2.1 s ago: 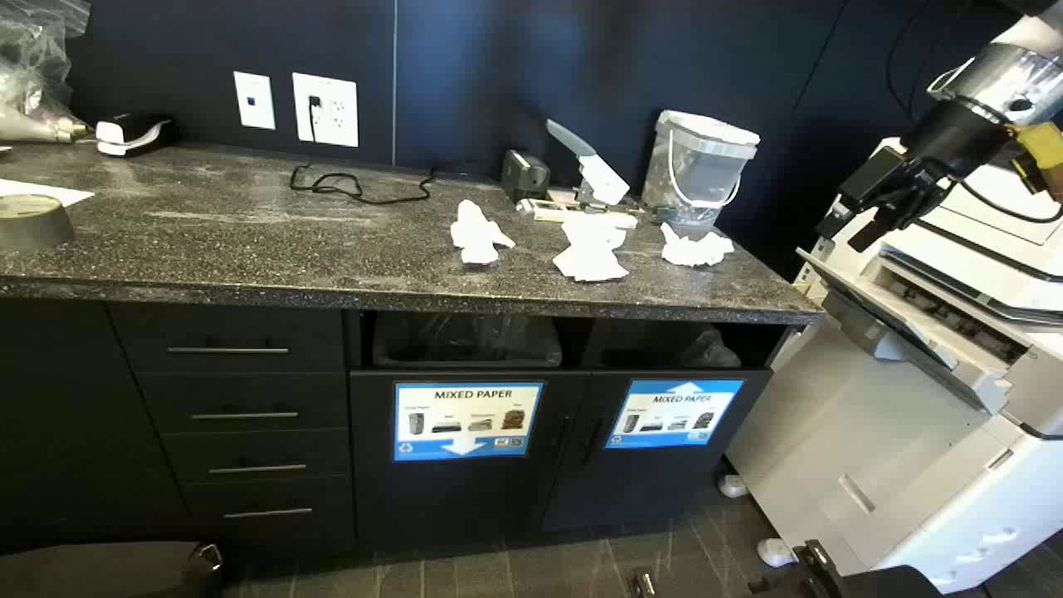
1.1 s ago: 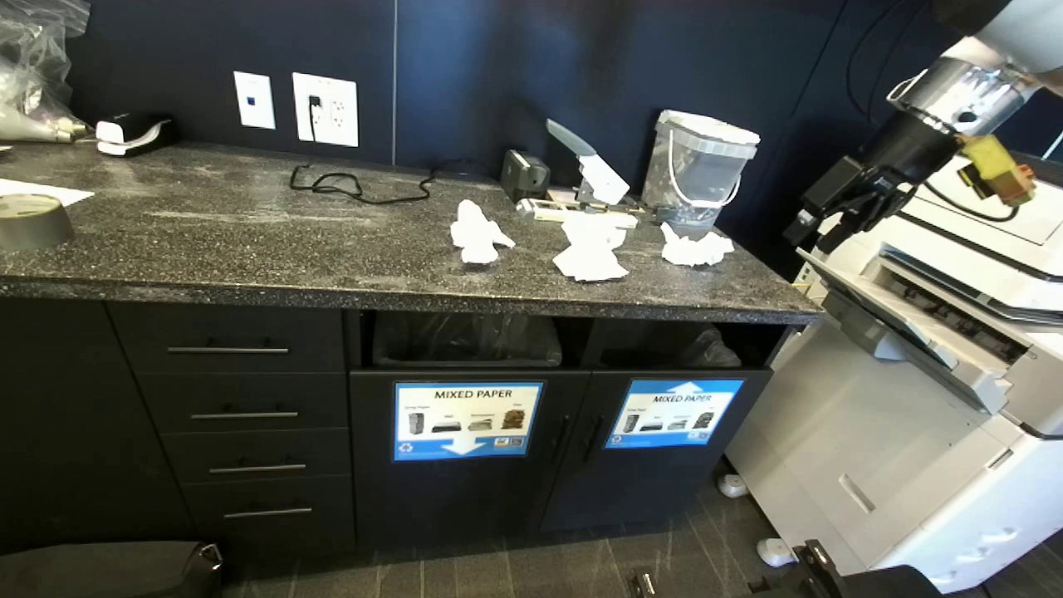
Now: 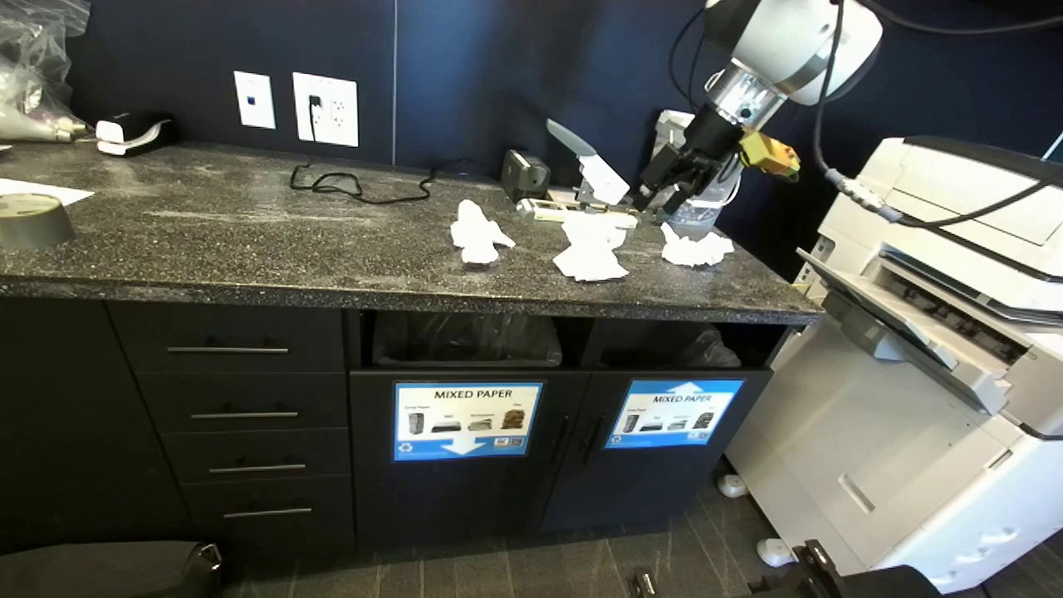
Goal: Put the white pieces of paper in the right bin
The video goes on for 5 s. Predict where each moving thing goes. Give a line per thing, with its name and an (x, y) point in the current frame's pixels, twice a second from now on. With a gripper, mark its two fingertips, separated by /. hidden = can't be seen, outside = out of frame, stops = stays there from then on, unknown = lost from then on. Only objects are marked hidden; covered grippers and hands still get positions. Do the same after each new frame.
crumpled white paper: (478, 234) (478, 234) (478, 234) (478, 234) (478, 234) (479, 235) (481, 238) (479, 241) (478, 242) (485, 242) (507, 250)
gripper: (668, 212)/(640, 210) (592, 193)/(566, 192) (548, 190)/(520, 194) (512, 195)/(472, 198) (499, 211)/(454, 211) (497, 224)/(452, 226) (497, 236)/(454, 240) (492, 246)/(463, 249) (485, 248)/(476, 249) (492, 250)/(485, 251) (512, 261)/(506, 262)

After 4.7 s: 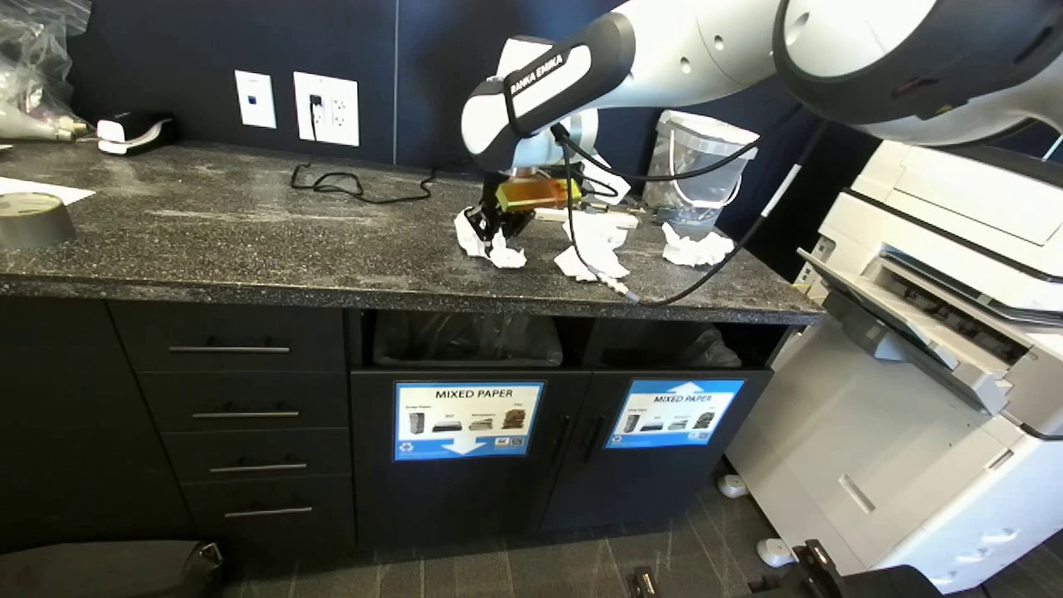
crumpled white paper: (488, 243) (516, 253) (566, 287) (617, 322) (630, 352) (639, 366) (644, 357) (644, 343) (644, 339) (641, 339) hidden
gripper: (497, 252)/(491, 253) (525, 267)/(519, 268) (576, 288)/(571, 290) (632, 335)/(627, 337) (638, 365)/(632, 366) (641, 379)/(635, 380) (653, 362)/(647, 364) (647, 354)/(642, 355) (644, 349)/(638, 350) (652, 350)/(626, 351) (661, 346)/(624, 348)

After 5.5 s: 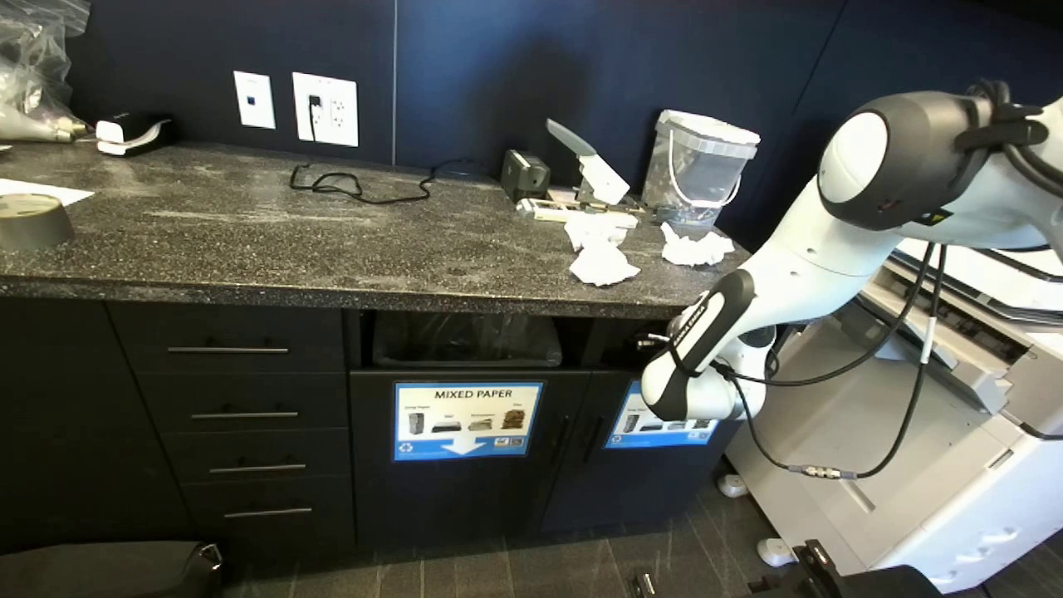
gripper: (664, 345)/(628, 348) (670, 347)/(635, 354) (687, 336)/(653, 345) (697, 257)/(668, 265) (663, 195)/(634, 203) (611, 202)/(591, 217) (612, 207)/(599, 223) (610, 220)/(600, 237) (607, 246)/(597, 263) (606, 259)/(597, 276) (604, 261)/(596, 276)

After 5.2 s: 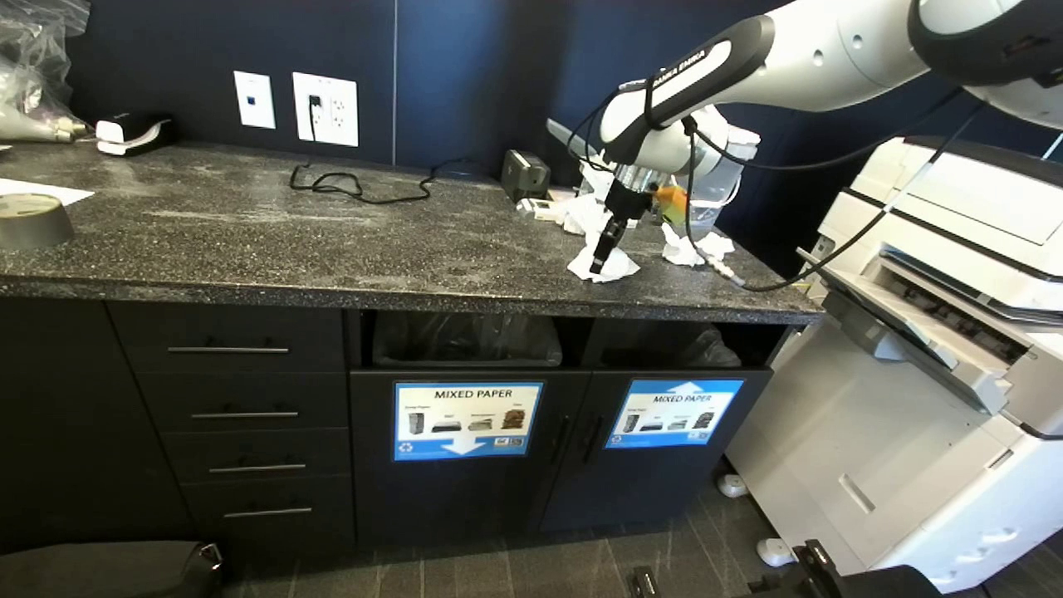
crumpled white paper: (603, 262) (615, 265) (628, 267) (664, 292) (701, 317) (696, 348) (683, 362) (680, 364) (669, 363) (661, 353) (655, 349)
gripper: (602, 262)/(596, 273) (602, 267)/(601, 269) (623, 276)/(622, 279) (667, 293)/(664, 296) (696, 320)/(692, 322) (693, 350)/(688, 352) (681, 358)/(675, 359) (677, 354)/(671, 354) (668, 360)/(661, 360) (656, 350)/(650, 350) (652, 350)/(646, 350)

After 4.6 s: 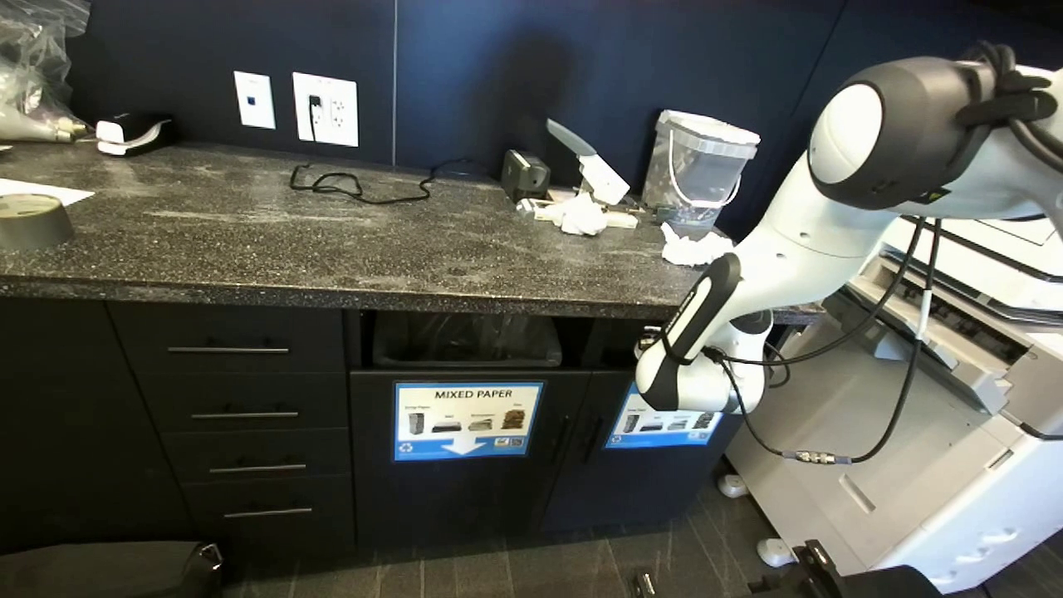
gripper: (655, 351)/(650, 350) (651, 350)/(645, 350) (652, 351)/(641, 349) (661, 349)/(629, 345) (663, 348)/(627, 346) (686, 351)/(647, 348) (685, 349)/(646, 348) (695, 350)/(657, 354) (734, 290)/(696, 299) (719, 234)/(682, 243) (675, 218)/(642, 227)

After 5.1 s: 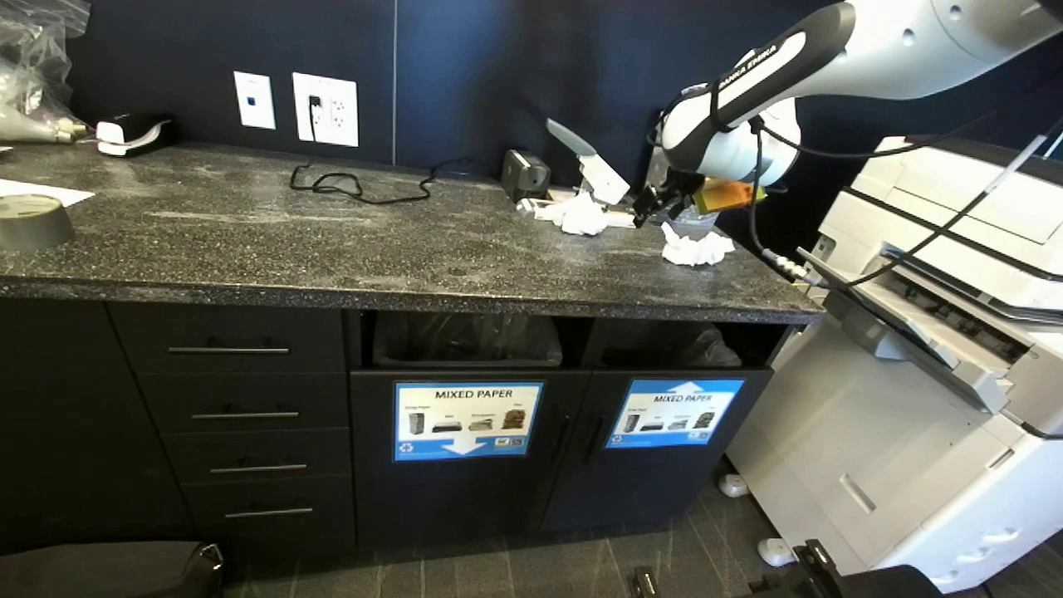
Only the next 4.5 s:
crumpled white paper: (575, 216) (575, 216) (575, 216) (573, 216) (572, 214) (571, 213) (575, 219) (589, 228) (603, 234) (615, 240)
gripper: (670, 216)/(638, 224) (636, 200)/(606, 207) (609, 204)/(581, 209) (597, 210)/(569, 214) (585, 211)/(566, 214) (576, 213)/(571, 214) (578, 224)/(575, 225) (588, 233)/(586, 235) (602, 240)/(600, 242) (614, 246)/(611, 248)

